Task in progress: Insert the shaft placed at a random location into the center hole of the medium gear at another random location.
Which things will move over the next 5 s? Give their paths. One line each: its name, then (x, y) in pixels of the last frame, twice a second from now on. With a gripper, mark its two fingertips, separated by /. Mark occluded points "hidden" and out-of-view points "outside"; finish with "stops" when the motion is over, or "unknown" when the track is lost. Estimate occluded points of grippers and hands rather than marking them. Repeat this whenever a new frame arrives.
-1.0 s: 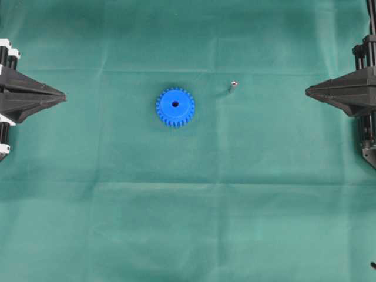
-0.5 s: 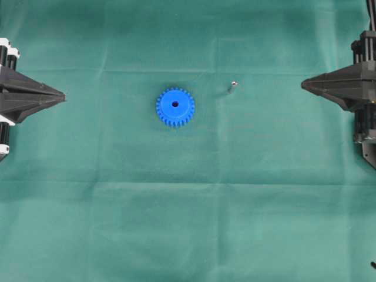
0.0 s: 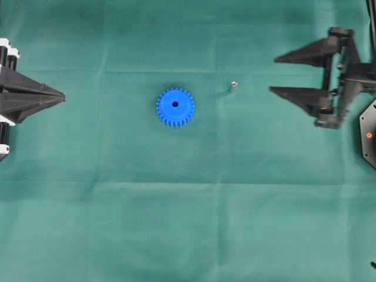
small metal shaft: (233, 87) (233, 87) (233, 87) (233, 86) (232, 79) (233, 71) (225, 74) (206, 83) (193, 87) (180, 92) (172, 94)
robot's right gripper: (266, 91)/(272, 55) (238, 86)/(247, 54) (226, 93)/(235, 65) (229, 83)/(231, 75) (229, 79)/(230, 75) (231, 67)/(232, 62) (230, 67)/(231, 62) (191, 84)/(192, 79) (167, 89)/(168, 84) (168, 93)/(169, 88) (166, 93)/(167, 88)

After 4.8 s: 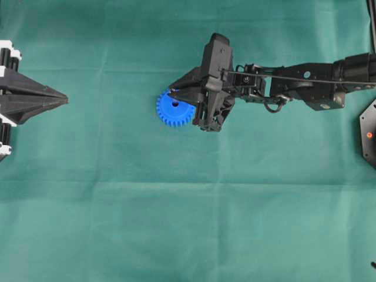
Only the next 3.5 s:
small metal shaft: (172, 95) (172, 94) (172, 95) (174, 100) (174, 101) (175, 103) stops
robot's right gripper: (166, 93)/(167, 88) (165, 90)/(166, 85) (165, 93)/(166, 88) (167, 98)/(168, 93) (167, 103)/(168, 98) (168, 104)/(169, 99) (168, 104)/(169, 99) (166, 115)/(171, 90)

